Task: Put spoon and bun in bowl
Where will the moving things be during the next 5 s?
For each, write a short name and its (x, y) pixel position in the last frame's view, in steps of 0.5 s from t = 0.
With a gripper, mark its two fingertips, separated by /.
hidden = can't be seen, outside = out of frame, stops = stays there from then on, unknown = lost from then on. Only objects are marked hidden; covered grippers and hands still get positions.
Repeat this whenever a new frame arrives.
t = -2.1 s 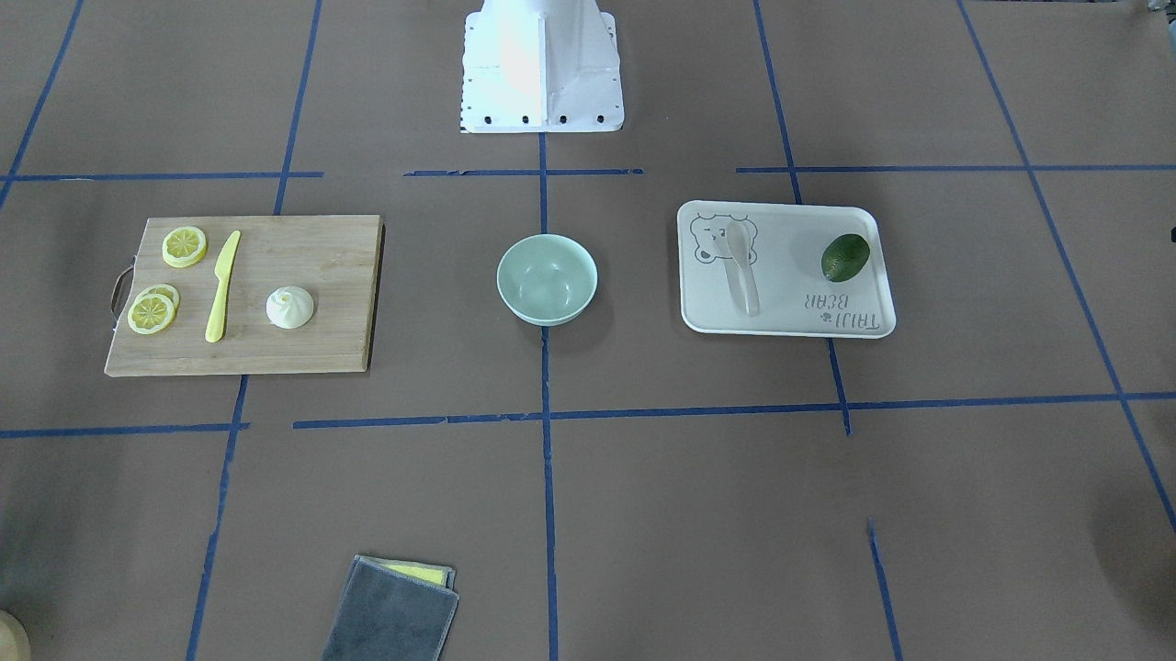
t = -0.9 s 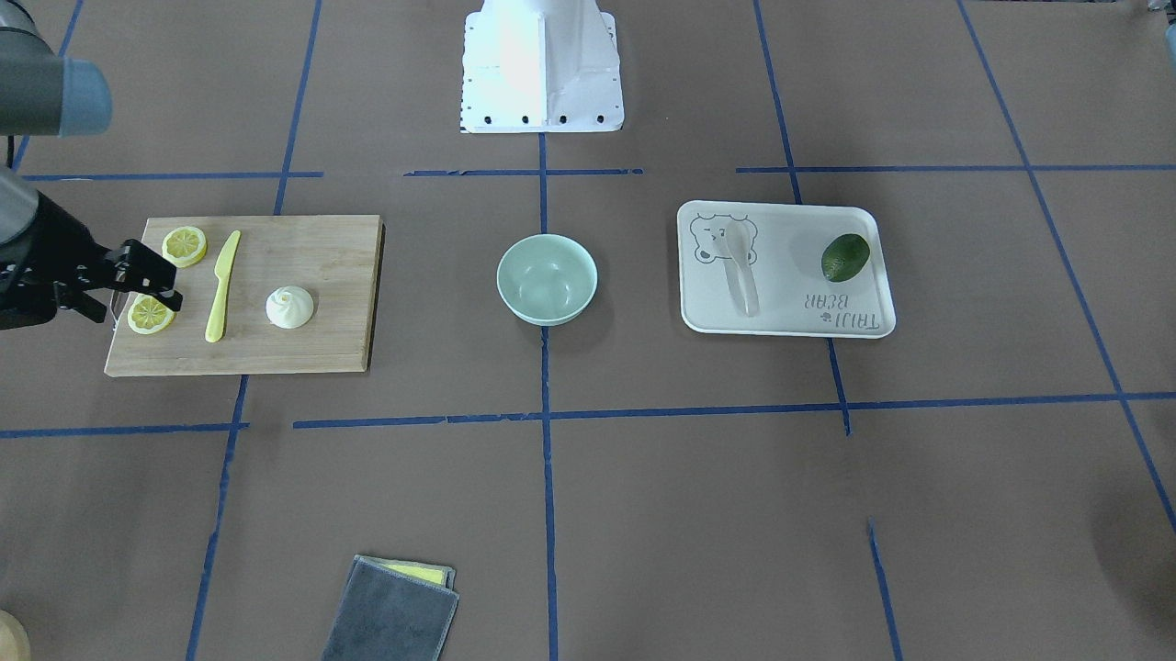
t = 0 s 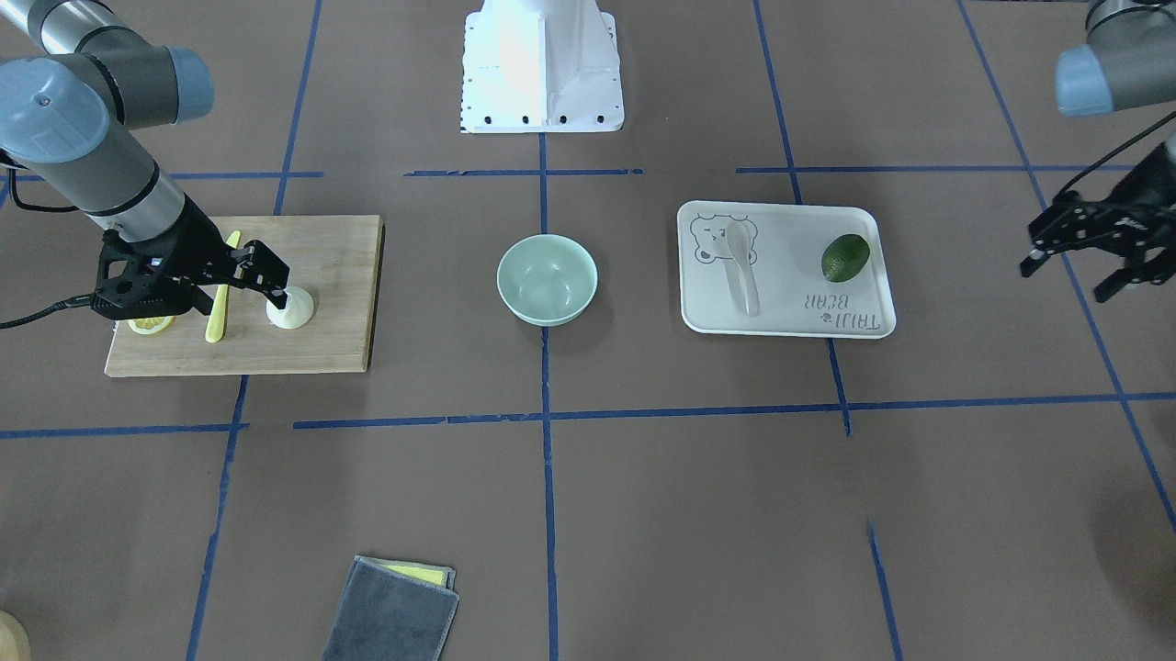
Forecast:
white spoon: (742, 264) (742, 264) (741, 264) (740, 264) (739, 264) (679, 253) (587, 260) (544, 273) (535, 286) (536, 298) (536, 303)
robot's left gripper: (1093, 297)/(1023, 273) (872, 300)/(814, 291) (782, 295)/(727, 293) (767, 294)/(724, 292) (744, 292)/(734, 291) (690, 281)/(679, 280) (582, 277)/(571, 275) (539, 287)/(528, 284) (534, 302)/(522, 299) (553, 315)/(524, 306) (649, 314)/(586, 296)

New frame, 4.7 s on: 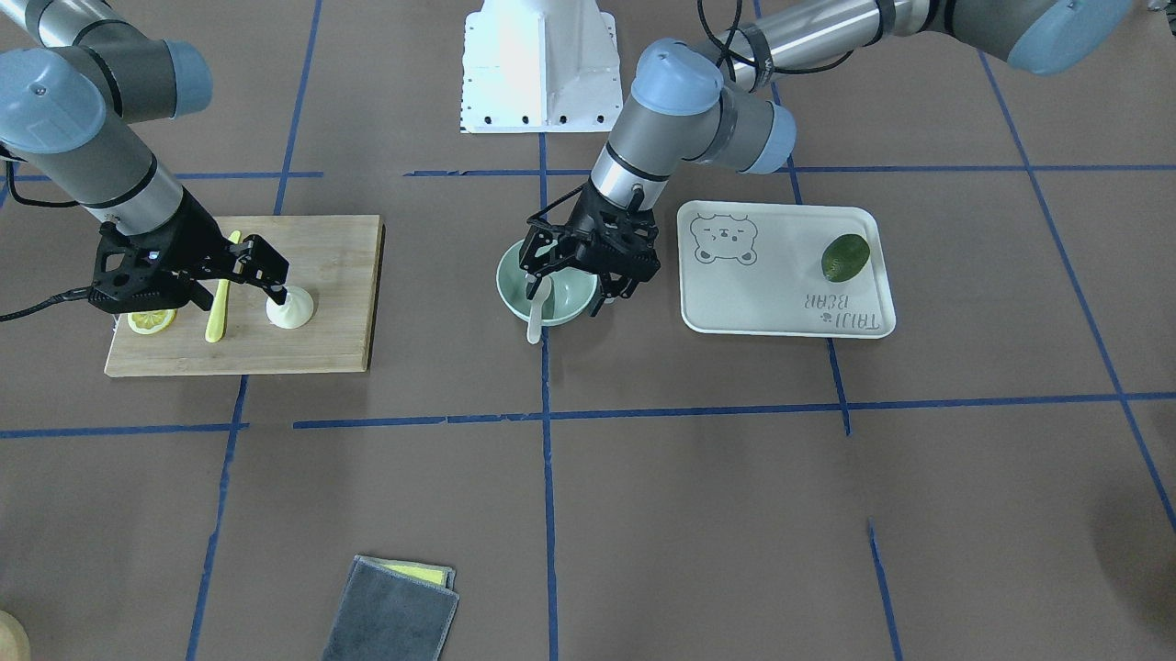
round white bun: (288, 307) (289, 309) (290, 310) (290, 311) (285, 301) (375, 292) (465, 283) (544, 277) (561, 286) stops
robot's left gripper: (586, 314)/(531, 298) (702, 319)/(637, 300) (749, 322)/(682, 302) (746, 320)/(679, 300) (746, 316)/(679, 295) (795, 291)/(727, 269) (940, 290)/(863, 264) (985, 291)/(905, 264) (987, 293)/(907, 266) (1031, 290)/(950, 262) outside/(1099, 267)
robot's right gripper: (282, 300)/(214, 305) (303, 301)/(237, 306) (334, 312)/(272, 317) (315, 322)/(283, 324) (298, 312)/(290, 313) (362, 287)/(356, 288) (508, 272)/(502, 272) (549, 282)/(532, 283) (570, 273)/(521, 275) (467, 269)/(404, 272) (195, 296)/(121, 306)

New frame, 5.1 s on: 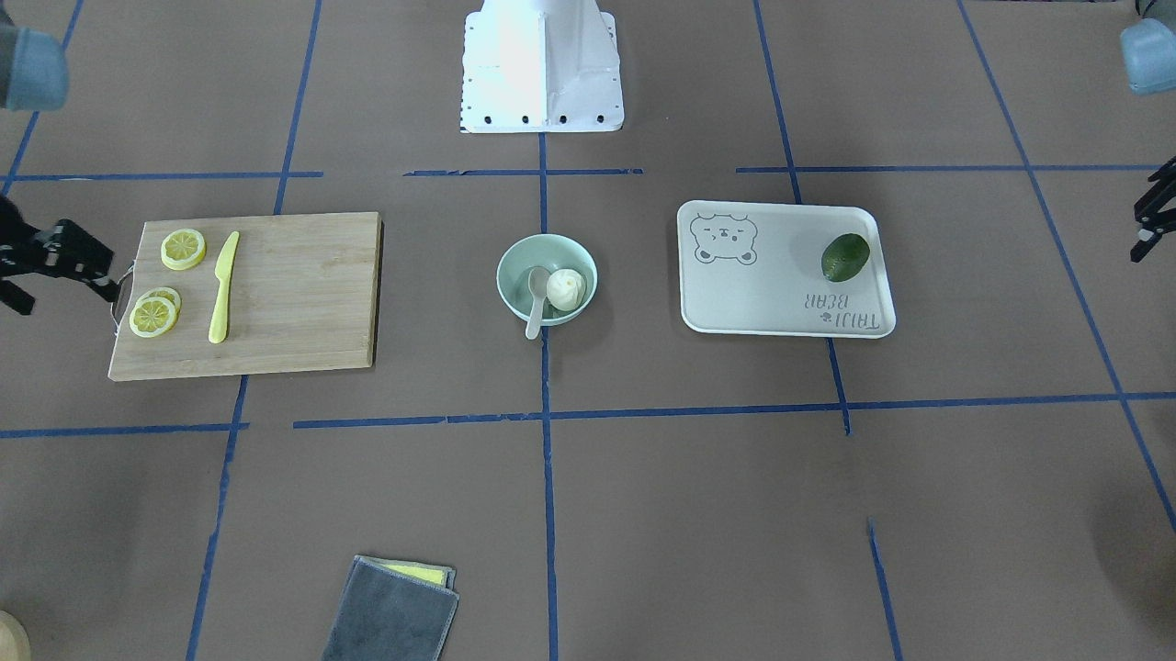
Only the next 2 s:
robot's left gripper: outside/(1137, 260) outside/(1169, 240) outside/(1164, 229) stops
robot's right gripper: (115, 297)/(38, 309) outside outside stops

